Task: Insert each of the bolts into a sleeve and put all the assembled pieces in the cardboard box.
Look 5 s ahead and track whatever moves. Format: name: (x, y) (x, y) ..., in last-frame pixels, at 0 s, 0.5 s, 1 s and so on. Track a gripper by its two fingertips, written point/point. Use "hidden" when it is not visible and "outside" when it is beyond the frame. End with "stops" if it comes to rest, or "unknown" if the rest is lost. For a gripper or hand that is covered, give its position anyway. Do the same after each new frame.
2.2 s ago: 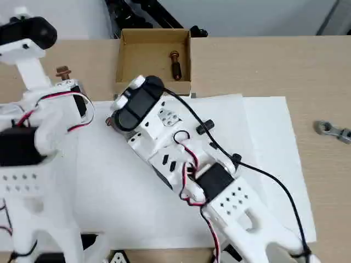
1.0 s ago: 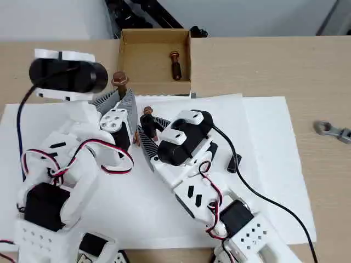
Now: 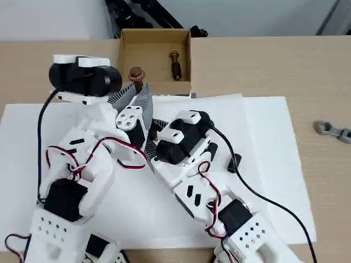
rusty bolt: (140, 91) (138, 97) (140, 102) (144, 108) (149, 117) (156, 121) hidden hidden hidden hidden hidden
black sleeve: (151, 129) (150, 129) hidden hidden hidden (156, 124) hidden hidden hidden hidden hidden
left gripper: (134, 84)/(148, 84) (131, 89)/(145, 89) (133, 95)/(147, 95) (138, 99)/(153, 100) (134, 101)/(157, 103) (117, 97)/(131, 100) (53, 120)/(66, 120) (37, 129)/(50, 129) stops
right gripper: (140, 128)/(154, 119) (139, 128)/(154, 119) (140, 127)/(154, 118) (140, 126)/(155, 117) (142, 126)/(156, 117) (149, 122)/(163, 114) (163, 89)/(174, 84) (180, 66)/(191, 64) (171, 60)/(182, 57) (167, 58)/(178, 56) (165, 58)/(176, 55)

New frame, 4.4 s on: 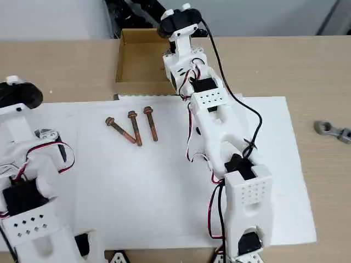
left gripper: (37, 130)/(51, 130) (37, 130)/(51, 130) (37, 130)/(51, 130) (37, 130)/(51, 130) (37, 130)/(51, 130) (38, 132)/(52, 132) (40, 135)/(55, 135) (41, 136)/(56, 136) (52, 135)/(69, 130) (77, 134)/(94, 126) (103, 132)/(119, 123)
right gripper: (167, 59)/(178, 56) (166, 58)/(177, 55) (164, 57)/(175, 55) (162, 55)/(176, 53) (162, 59)/(181, 57) (169, 77)/(186, 72) (181, 96)/(199, 91) (212, 143)/(230, 139) (222, 166)/(241, 162) (223, 171)/(242, 167) (222, 168)/(241, 163)

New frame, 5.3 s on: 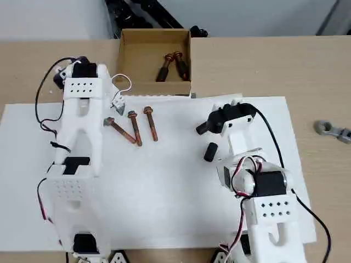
rusty bolt: (121, 130) (121, 130) (119, 133) (110, 129) (84, 130) (80, 135) stops
black sleeve: (211, 152) (211, 152) (211, 152) (211, 152) (211, 152) (211, 152) (211, 152) (209, 152) (204, 152) (201, 152) (199, 152)
left gripper: (106, 124)/(122, 115) (108, 135)/(122, 125) (112, 133)/(121, 127) (104, 124)/(113, 120) (77, 122)/(86, 119) (72, 127)/(82, 124) stops
right gripper: (222, 168)/(241, 163) (222, 168)/(241, 163) (222, 168)/(241, 163) (220, 168)/(239, 163) (211, 159)/(229, 156) (198, 155)/(217, 155) (192, 147)/(212, 148) (192, 149)/(212, 150) (192, 150)/(211, 151) (191, 151)/(209, 151) (187, 153)/(205, 152)

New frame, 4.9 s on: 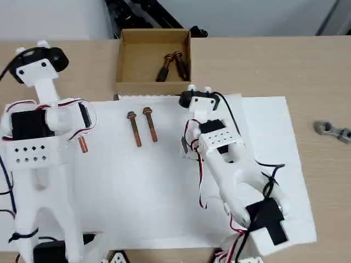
rusty bolt: (80, 136) (80, 136) (80, 134) (81, 104) (104, 72) (129, 66) (134, 80) (139, 95) (146, 102) (148, 105) (157, 112)
black sleeve: (199, 152) (200, 152) (210, 124) hidden hidden hidden hidden (175, 131) (171, 135) (166, 139) (166, 140)
left gripper: (72, 128)/(82, 125) (72, 128)/(82, 125) (72, 125)/(82, 122) (74, 97)/(85, 93) (97, 67)/(110, 65) (121, 61)/(136, 61) (127, 75)/(141, 74) (132, 89)/(146, 88) (139, 97)/(153, 96) (140, 99)/(154, 98) (151, 106)/(165, 105)
right gripper: (185, 153)/(205, 152) (193, 153)/(206, 151) (202, 126)/(215, 123) (202, 127)/(215, 122) (186, 136)/(200, 129) (172, 136)/(185, 128) (169, 133)/(183, 125) (166, 130)/(180, 122) (162, 135)/(176, 126) (156, 139)/(171, 130) (157, 140)/(171, 130)

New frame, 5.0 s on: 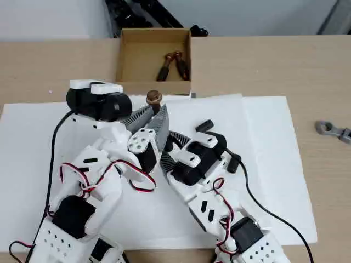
rusty bolt: (165, 67) (165, 67) (165, 67) (165, 67) (165, 67) (165, 67) (165, 67) (163, 70) (172, 71) stops
black sleeve: (162, 75) (162, 75) (162, 75) (162, 75) (162, 75) (162, 75) (162, 75) (161, 76) (171, 75) stops
rusty bolt: (157, 112) (156, 115) (161, 129) hidden hidden hidden (169, 66) (151, 67) (145, 67) stops
black sleeve: (166, 140) (165, 141) hidden hidden hidden hidden hidden (150, 74) (145, 75) stops
left gripper: (151, 106)/(165, 105) (149, 108)/(163, 108) (142, 117)/(165, 119) (102, 126)/(119, 127) (69, 134)/(83, 134) (57, 138)/(71, 139) (58, 139)/(72, 140) (60, 141)/(76, 141) (78, 137)/(95, 134) (112, 133)/(127, 133) (120, 125)/(135, 123)
right gripper: (157, 140)/(171, 130) (155, 141)/(170, 131) (159, 137)/(173, 128) (167, 123)/(181, 116) (172, 100)/(184, 95) (171, 76)/(182, 71) (168, 71)/(183, 67) (164, 77)/(182, 71) (192, 92)/(210, 88) (212, 104)/(229, 102) (216, 134)/(234, 133)

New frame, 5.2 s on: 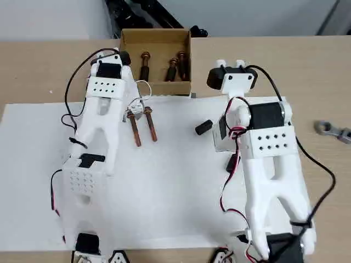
rusty bolt: (135, 129) (135, 129) (135, 128) (133, 113) (120, 111) (114, 115) (114, 118) stops
left gripper: (123, 121)/(138, 119) (126, 129)/(139, 126) (129, 126)/(139, 123) (127, 110)/(137, 107) (114, 103)/(126, 101) (108, 105)/(120, 104) (108, 107)/(120, 106) stops
right gripper: (218, 146)/(236, 145) (218, 147)/(236, 145) (217, 157)/(235, 159) (236, 166)/(254, 171) (224, 163)/(243, 167) (219, 164)/(238, 167) (219, 166)/(236, 168) (218, 168)/(233, 170) (218, 166)/(232, 168) (219, 164)/(231, 165) (222, 139)/(235, 138)

